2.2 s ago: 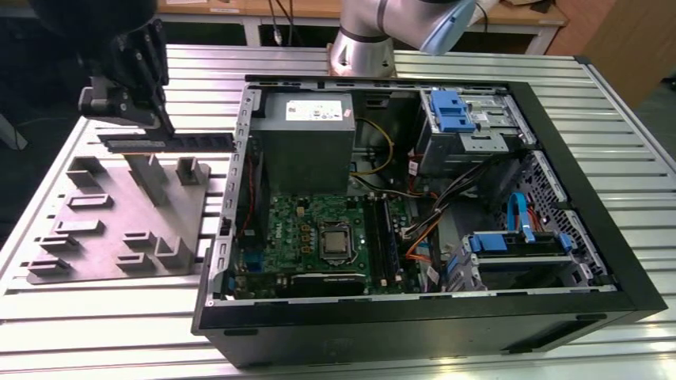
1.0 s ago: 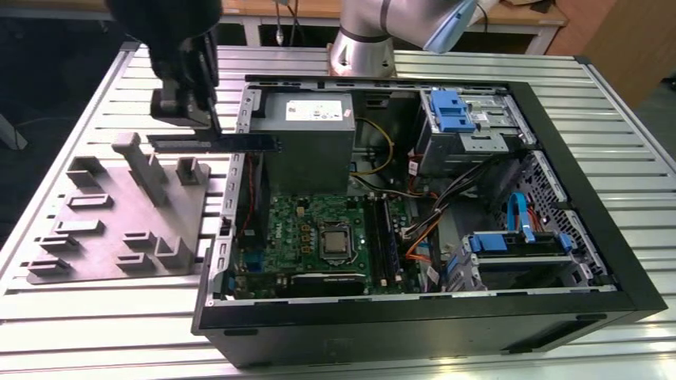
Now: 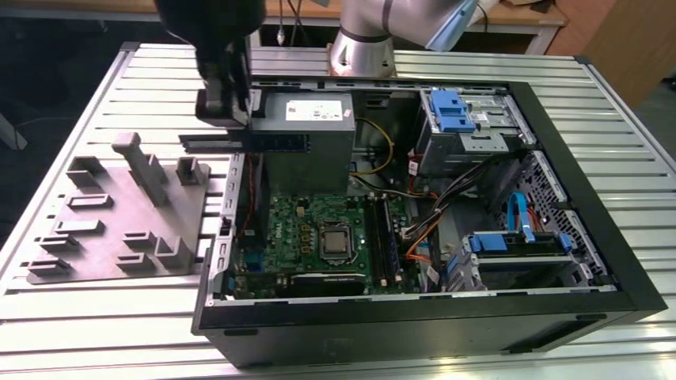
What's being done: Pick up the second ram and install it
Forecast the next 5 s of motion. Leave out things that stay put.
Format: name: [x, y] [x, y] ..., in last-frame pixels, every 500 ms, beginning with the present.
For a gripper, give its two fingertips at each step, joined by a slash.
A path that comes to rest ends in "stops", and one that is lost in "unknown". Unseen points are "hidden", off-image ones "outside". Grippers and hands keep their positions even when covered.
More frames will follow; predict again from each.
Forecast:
blue RAM stick: [244, 142] [262, 142] [275, 142] [290, 142] [307, 142] [326, 144] [343, 146] [349, 153] [352, 158] [351, 164] [350, 168]
gripper: [243, 150]/[242, 151] [259, 150]/[259, 151] [276, 150]/[276, 151] [292, 149]/[292, 150] [310, 149]/[310, 150] [330, 149]/[330, 150] [343, 152]/[344, 153] [349, 157]/[349, 158] [352, 163]/[352, 164] [351, 168]/[351, 169] [351, 173]/[351, 174]

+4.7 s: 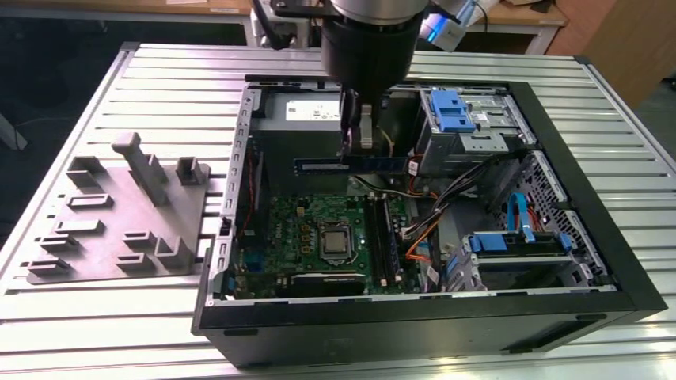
blue RAM stick: [351, 166] [349, 170] [349, 175] [349, 179] stops
gripper: [351, 170]/[351, 171] [351, 175]/[351, 176] [350, 180]/[350, 181] [350, 182]/[350, 183] stops

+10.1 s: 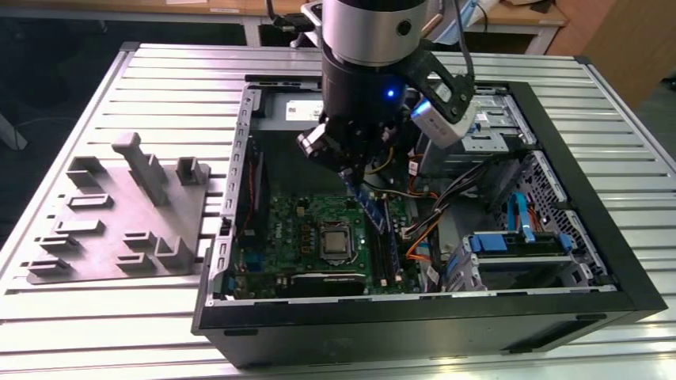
blue RAM stick: [355, 186] [356, 187] [356, 187] [356, 188] [356, 189] [358, 189] [361, 190] [365, 190] [369, 191] stops
gripper: [356, 188]/[355, 189] [356, 189]/[355, 189] [356, 190]/[355, 190] [357, 191]/[356, 191] [357, 191]/[356, 191] [357, 192]/[356, 192] [357, 192]/[356, 192] [363, 192]/[362, 192] [370, 192]/[369, 192] stops

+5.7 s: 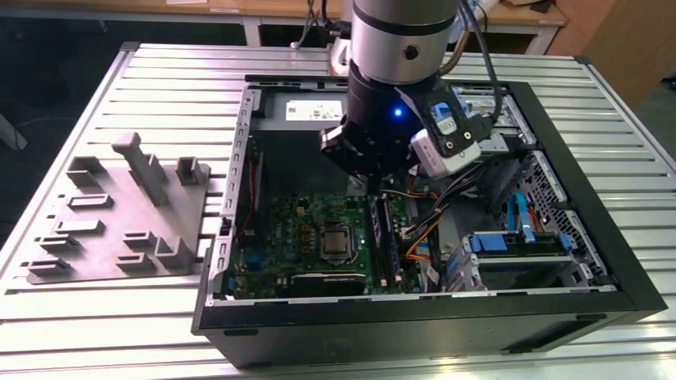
blue RAM stick: [374, 196] [376, 198] [378, 200] [378, 202] [382, 205] [387, 208] [386, 211] [386, 215] [385, 218] [385, 222] [383, 224]
gripper: [375, 197]/[374, 197] [379, 198]/[378, 198] [379, 200]/[378, 200] [379, 203]/[378, 203] [384, 204]/[383, 204] [389, 206]/[388, 206] [390, 211]/[389, 211] [390, 215]/[389, 215] [389, 219]/[388, 219] [387, 222]/[386, 222] [386, 225]/[385, 225]

